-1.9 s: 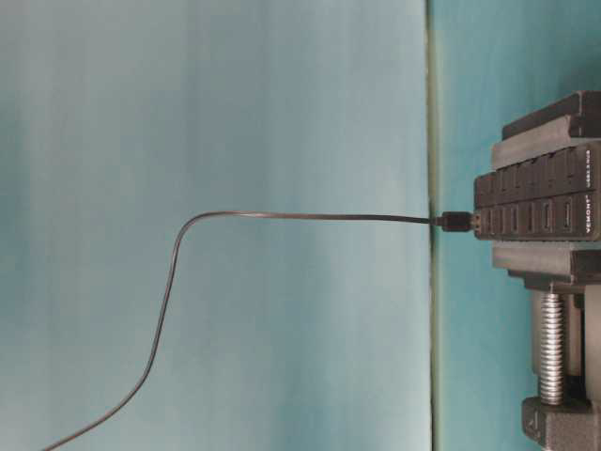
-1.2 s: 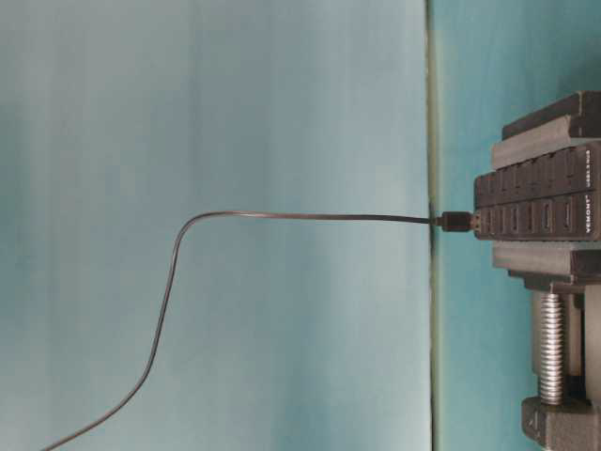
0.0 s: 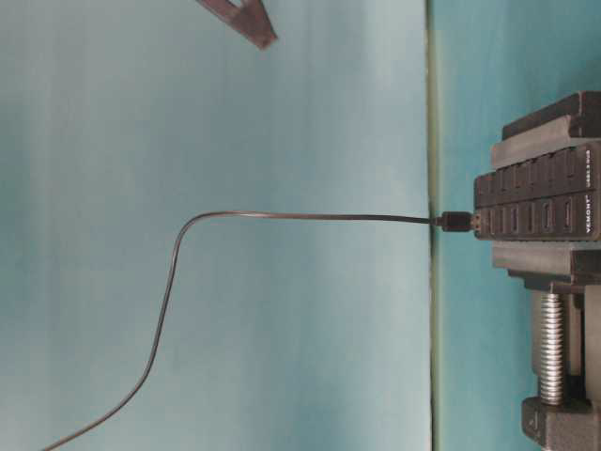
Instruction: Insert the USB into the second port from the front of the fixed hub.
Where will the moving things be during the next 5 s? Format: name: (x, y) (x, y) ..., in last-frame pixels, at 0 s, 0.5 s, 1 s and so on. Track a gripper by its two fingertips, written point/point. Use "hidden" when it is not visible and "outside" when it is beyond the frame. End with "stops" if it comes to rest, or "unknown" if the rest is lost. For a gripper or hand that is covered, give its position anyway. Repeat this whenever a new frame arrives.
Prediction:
black robot gripper: (270, 43)/(267, 43) (328, 89)/(324, 89) (398, 137)/(394, 137) (423, 166)/(420, 166) (425, 186)/(422, 186) (432, 191)/(419, 190) (439, 195)/(417, 193) (446, 204)/(411, 201) (464, 222)/(436, 217) (468, 227)/(444, 222) (462, 226)/(448, 223)

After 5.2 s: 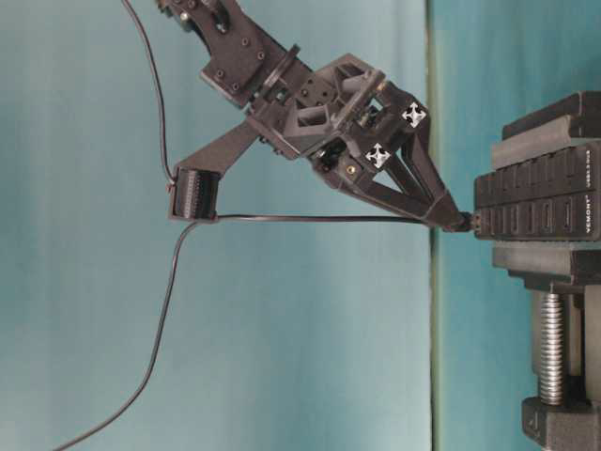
black USB plug with cable: (457, 222) (457, 222) (457, 224) (454, 224) (411, 224) (389, 223) (386, 227) (399, 230) (437, 228) (475, 223) (489, 221)
black robot gripper: (459, 225)/(450, 224) (455, 225)/(452, 224) (454, 228)/(451, 225) (450, 228)/(447, 225) (405, 228)/(403, 225) (381, 227)/(379, 224) (376, 231)/(374, 227) (389, 234)/(387, 230) (428, 233)/(425, 229) (465, 228)/(461, 224) (479, 227)/(474, 223)

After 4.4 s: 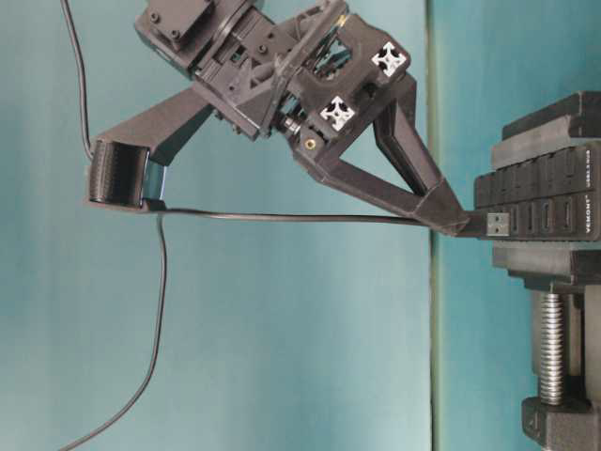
black USB plug with cable: (472, 224) (486, 222) (500, 220) (513, 217) (522, 213) (525, 218) (528, 218) stops
black robot gripper: (463, 228)/(458, 225) (476, 227)/(471, 223) (490, 226)/(484, 222) (503, 223)/(497, 219) (512, 218)/(507, 216) (516, 225)/(510, 221) (523, 225)/(516, 221) (531, 225)/(525, 221) (537, 225)/(530, 221) (539, 225)/(532, 221) (555, 209)/(518, 209)

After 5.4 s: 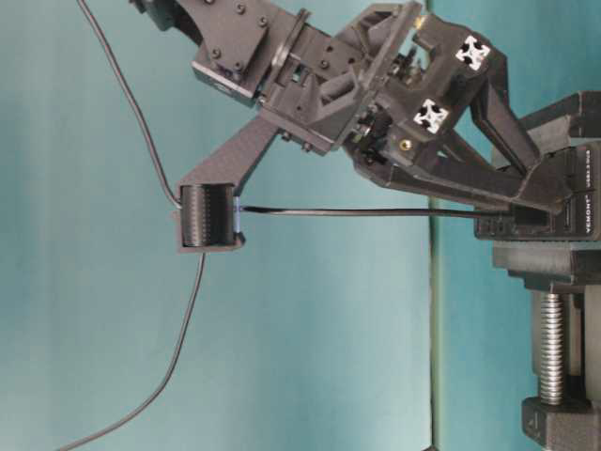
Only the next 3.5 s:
black robot gripper: (566, 206)/(507, 206) (508, 198)/(471, 196) (434, 153)/(405, 163) (409, 112)/(383, 128) (412, 112)/(387, 130) stops

